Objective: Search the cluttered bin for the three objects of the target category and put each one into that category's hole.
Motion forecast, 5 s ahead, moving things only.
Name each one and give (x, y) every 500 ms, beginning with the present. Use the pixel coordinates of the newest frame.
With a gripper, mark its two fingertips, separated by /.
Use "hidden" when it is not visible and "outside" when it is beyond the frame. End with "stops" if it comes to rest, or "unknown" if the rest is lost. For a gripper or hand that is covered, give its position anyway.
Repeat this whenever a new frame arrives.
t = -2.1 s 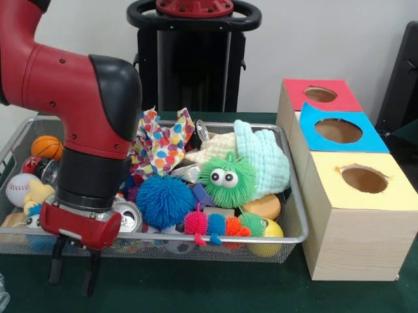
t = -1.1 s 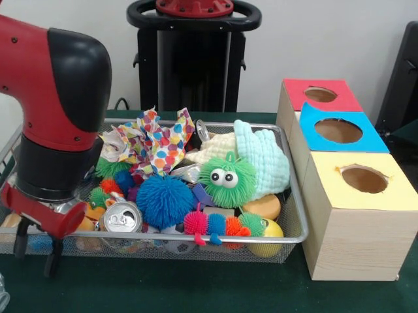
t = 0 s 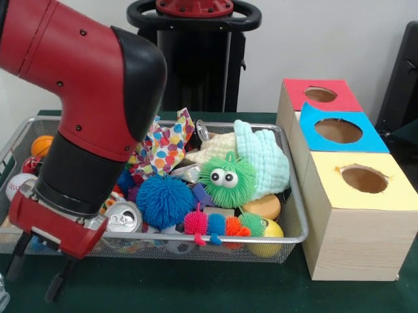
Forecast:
gripper: (39, 297)/(6, 281) (39, 284)/(5, 268) (18, 280)/outside outside (17, 301)/outside (19, 306)/outside (10, 311)/outside outside outside outside outside

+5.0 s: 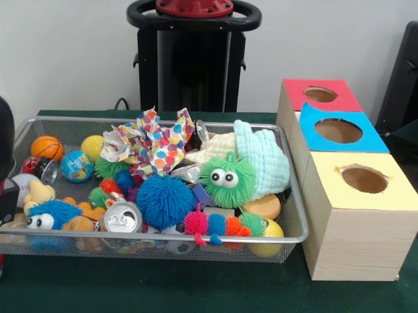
crushed clear plastic bottle with blue label: hidden (3, 271) (4, 272) (5, 272) (7, 273) (9, 275) (12, 276) (16, 276) (35, 277) (94, 278) (125, 278)
gripper: outside outside outside outside outside outside outside outside outside (79, 306)/(72, 292) (114, 307)/(102, 294)

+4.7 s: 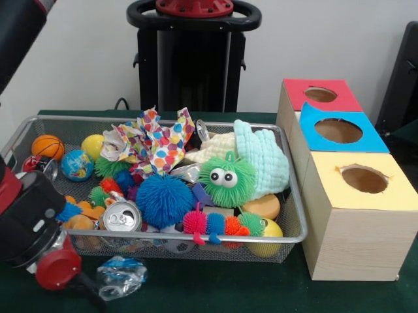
crushed clear plastic bottle with blue label: (121, 278) (127, 278) (127, 278) (127, 278) (125, 276) (123, 272) (131, 264) (153, 256) (169, 253) (186, 257) (199, 268)
gripper: (102, 304)/(92, 291) (112, 307)/(99, 294) (116, 305)/(100, 292) (114, 306)/(98, 292) (111, 304)/(95, 290) (104, 296)/(87, 283) (101, 267)/(82, 256) (124, 257)/(102, 251) (140, 254)/(116, 250) (161, 251)/(137, 249) (171, 247)/(147, 246)

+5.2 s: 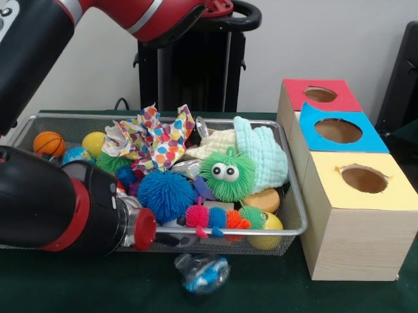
gripper: (172, 244)/(149, 245) (173, 242)/(151, 245) (174, 251)/(154, 253) (173, 300)/(150, 299) (170, 304)/(147, 301) (171, 302)/(147, 299) (174, 292)/(151, 292) (182, 272)/(161, 274) (190, 268)/(170, 270) (195, 266)/(176, 269) (201, 266)/(183, 268)

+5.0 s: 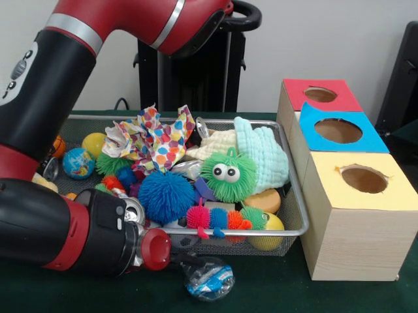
crushed clear plastic bottle with blue label: (208, 278) (212, 281) (213, 281) (214, 282) (216, 283) (217, 284) (216, 285) (205, 286) (189, 269) (165, 256) (131, 281)
wire mesh bin of toys: (151, 184) (151, 184) (151, 184) (151, 184) (151, 184) (151, 184) (151, 183) (151, 181) (153, 172) (153, 166) (152, 173)
gripper: (201, 266)/(183, 268) (215, 264)/(197, 267) (217, 264)/(198, 267) (216, 265)/(198, 268) (210, 267)/(204, 268) (211, 266)/(205, 267) (214, 265)/(208, 266) (204, 271)/(198, 271) (191, 246)/(185, 245) (167, 223)/(162, 221) (129, 263)/(124, 260)

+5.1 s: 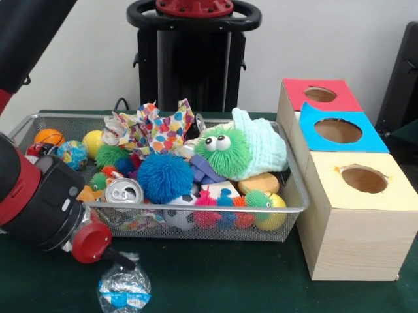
crushed clear plastic bottle with blue label: (124, 286) (123, 282) (131, 258) (125, 297) (77, 310) (57, 295) (84, 234) (231, 78) (306, 85) (274, 162) (261, 117)
wire mesh bin of toys: (152, 174) (152, 173) (153, 166) (150, 180) stops
gripper: (128, 266)/(123, 263) (130, 261)/(125, 259) (136, 238)/(131, 235) (131, 272)/(127, 270) (93, 304)/(88, 302) (45, 312)/(41, 311) (88, 207)/(85, 207) (224, 42)/(218, 44) (312, 50)/(304, 51) (284, 134)/(278, 131) (265, 101)/(259, 98)

